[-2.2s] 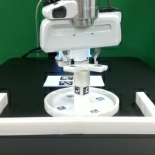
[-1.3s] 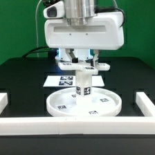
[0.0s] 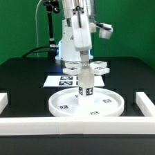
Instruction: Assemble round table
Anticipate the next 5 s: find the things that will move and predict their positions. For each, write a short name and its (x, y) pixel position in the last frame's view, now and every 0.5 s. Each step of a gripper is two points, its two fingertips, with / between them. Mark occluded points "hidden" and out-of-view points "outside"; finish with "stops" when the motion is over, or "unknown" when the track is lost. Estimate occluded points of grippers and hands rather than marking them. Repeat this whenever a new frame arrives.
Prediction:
white round tabletop: (86, 104) (89, 104) stops
white cylindrical table leg: (86, 89) (89, 89) stops
white cross-shaped table base: (86, 68) (89, 68) (89, 68) stops
gripper: (86, 66)/(87, 68) (93, 66)/(85, 68) (96, 65)/(84, 68) (99, 54)/(87, 57) (97, 55)/(97, 57) (94, 56)/(105, 55) (89, 57)/(109, 55) (89, 56)/(115, 53) (85, 59)/(107, 55) (85, 63)/(101, 58) (81, 68)/(98, 63)

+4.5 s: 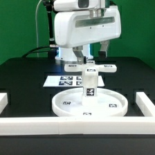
white round tabletop: (90, 104) (90, 104) (90, 104) (90, 104) (89, 104) (89, 104) (92, 104) (92, 105) (93, 104) (93, 104) (95, 104)
white cylindrical table leg: (90, 89) (90, 89) (90, 90) (91, 90) (89, 90) (89, 90) (92, 90) (91, 90) (93, 90) (93, 90) (95, 90)
white cross-shaped table base: (90, 68) (90, 68) (91, 68) (91, 69) (89, 69) (89, 69) (91, 69) (91, 69) (94, 69) (93, 69) (95, 69)
gripper: (85, 63)/(101, 58) (81, 68)/(98, 63) (83, 71)/(99, 65) (85, 70)/(96, 66) (82, 70)/(96, 66) (80, 69)/(97, 67) (83, 68)/(100, 68) (85, 68)/(97, 68) (91, 68)/(96, 68) (94, 67)/(94, 69) (100, 67)/(91, 68)

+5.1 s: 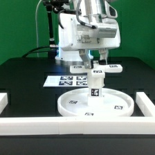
gripper: (101, 67)/(91, 68) (105, 61)/(92, 63) (103, 60)/(96, 62) (103, 59)/(117, 59) (100, 60)/(120, 59) (93, 59)/(120, 56) (90, 62)/(115, 57) (90, 67)/(108, 61) (88, 70)/(105, 64) (88, 72)/(103, 66) (89, 71)/(102, 67)

